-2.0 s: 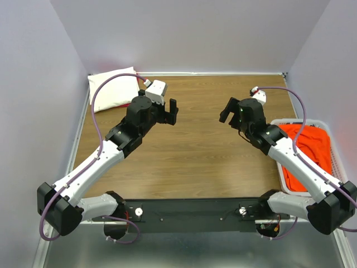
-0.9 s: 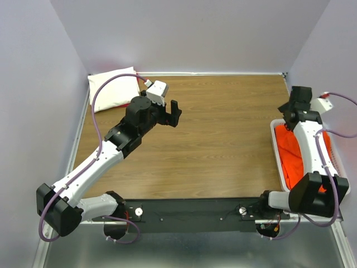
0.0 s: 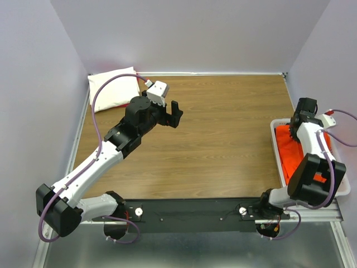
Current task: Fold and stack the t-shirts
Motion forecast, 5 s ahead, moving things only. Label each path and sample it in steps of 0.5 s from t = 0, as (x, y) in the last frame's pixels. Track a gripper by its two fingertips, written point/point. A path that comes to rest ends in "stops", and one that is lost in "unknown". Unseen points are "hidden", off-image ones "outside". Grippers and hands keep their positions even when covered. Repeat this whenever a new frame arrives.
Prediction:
orange t-shirt: (305, 155) (287, 123) (260, 75) (182, 131) (174, 144) (173, 145) (187, 135) (191, 123) (191, 118) stops
robot's left gripper: (164, 104)/(182, 112) (164, 105)/(182, 112) (159, 103)/(177, 108) (142, 106)/(160, 106) (142, 144)/(157, 139) (137, 148)/(151, 139) (139, 141)/(139, 141) (138, 113)/(143, 110) (132, 131)/(137, 127) (130, 131)/(136, 125) (134, 127)/(136, 125)
robot's right gripper: (298, 138)/(298, 138) (307, 98)/(307, 98) (271, 39)/(271, 39) (215, 83)/(227, 87) (197, 150)/(210, 151) (188, 161)/(195, 161) (217, 137)/(217, 137) (228, 107)/(238, 111) (231, 129)/(240, 133) (229, 132)/(239, 136) (229, 134)/(238, 137)

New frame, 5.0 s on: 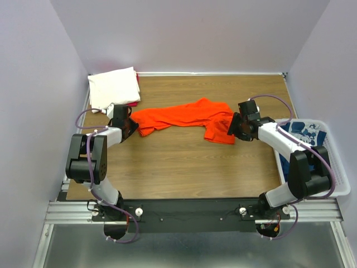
orange t-shirt: (191, 118) (191, 118) (191, 118) (190, 118) (205, 106) (201, 98) (186, 91) (192, 63) (191, 104) (199, 124) (199, 124)
robot's left gripper: (134, 127)/(136, 125) (132, 122)/(132, 122) (130, 118)/(130, 118) (128, 114)/(128, 114) (113, 84)/(113, 84) (102, 48)/(102, 48) (130, 31)/(130, 31) (114, 32)/(114, 32) (135, 130)/(135, 130) (130, 134)/(130, 134) (134, 136)/(134, 136)
robot's right gripper: (229, 134)/(238, 137) (228, 134)/(237, 138) (228, 140)/(235, 143) (234, 128)/(234, 128) (274, 74)/(274, 74) (287, 25)/(287, 25) (242, 23)/(242, 23) (273, 21)/(273, 21) (239, 136)/(239, 136) (240, 155)/(240, 155) (242, 158)/(242, 158)

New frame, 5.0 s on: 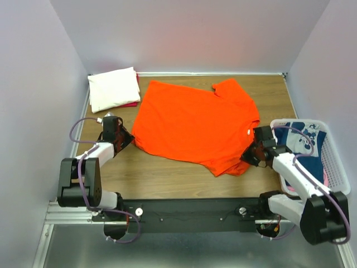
orange t-shirt: (199, 124) (199, 120) (200, 120) (200, 122) (200, 121) (202, 119) (202, 115) stops
robot's left gripper: (134, 136)/(134, 136) (138, 138)/(138, 138) (136, 143)/(136, 143) (133, 144)/(133, 144) (131, 139)/(131, 139) (138, 125)/(138, 125) (138, 116)/(138, 116) (139, 110)/(139, 110) stops
robot's right gripper: (242, 158)/(242, 158) (244, 144)/(244, 144) (247, 145)/(247, 145) (247, 161)/(247, 161) (250, 157)/(250, 157) (250, 141)/(250, 141) (253, 128)/(253, 128) (253, 127)/(253, 127) (253, 126)/(253, 126) (255, 122)/(255, 122) (255, 120)/(255, 120)

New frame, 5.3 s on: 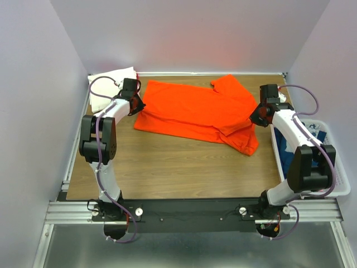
robot's left gripper: (141, 109)/(141, 109) (138, 108)/(143, 105) (143, 122)/(146, 120) (143, 123)/(145, 122) (143, 124)/(145, 123) (143, 124)/(145, 123) (143, 123)/(146, 121) stops
robot's right gripper: (254, 122)/(254, 122) (252, 123)/(252, 123) (250, 118)/(250, 118) (248, 111)/(248, 111) (245, 113)/(246, 113) (233, 117)/(240, 121) (228, 125)/(233, 129) (228, 128)/(229, 128) (226, 121)/(226, 121) (222, 116)/(222, 116) (218, 109)/(224, 112)

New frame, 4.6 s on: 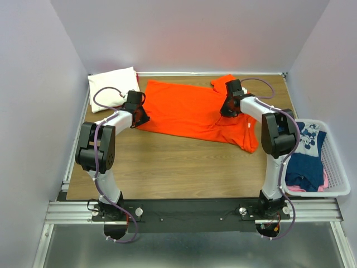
orange t-shirt: (202, 112) (202, 112) (202, 112) (202, 112) (202, 112) (202, 112) (202, 112) (202, 112) (198, 114) (193, 116) (193, 116)
robot's left gripper: (145, 121)/(147, 120) (145, 121)/(147, 120) (145, 121)/(148, 120) (145, 121)/(148, 120) (145, 121)/(148, 120) (141, 122)/(147, 119) (134, 127)/(140, 123) (135, 126)/(139, 124) (132, 130)/(132, 130) (127, 138)/(127, 138) (127, 138)/(127, 138)
robot's right gripper: (222, 115)/(222, 115) (217, 108)/(224, 112) (223, 117)/(227, 118) (223, 116)/(223, 116) (219, 111)/(219, 111) (218, 109)/(228, 113) (226, 125)/(235, 129) (229, 135)/(239, 140) (231, 139)/(241, 145) (237, 145)/(245, 149) (243, 147)/(247, 149)

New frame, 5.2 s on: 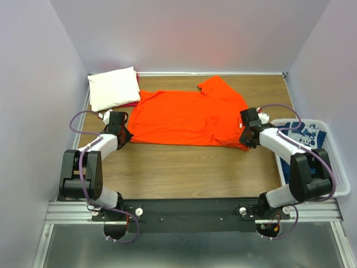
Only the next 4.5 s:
orange t-shirt: (193, 116) (193, 116) (193, 116) (193, 116) (196, 120) (198, 128) (198, 131) stops
robot's left gripper: (127, 138)/(127, 138) (127, 138)/(127, 138) (128, 138)/(128, 138) (128, 138)/(128, 138) (129, 141)/(129, 141) (128, 150)/(128, 150) (126, 152)/(131, 147) (123, 123)/(130, 117) (138, 97)/(143, 95) (137, 95)/(141, 93)
robot's right gripper: (245, 143)/(245, 143) (251, 138)/(251, 138) (250, 140)/(257, 143) (231, 130)/(237, 132) (234, 140)/(241, 145) (238, 148)/(245, 155) (243, 150)/(253, 159) (236, 124)/(246, 132) (230, 106)/(240, 111) (228, 108)/(238, 113)

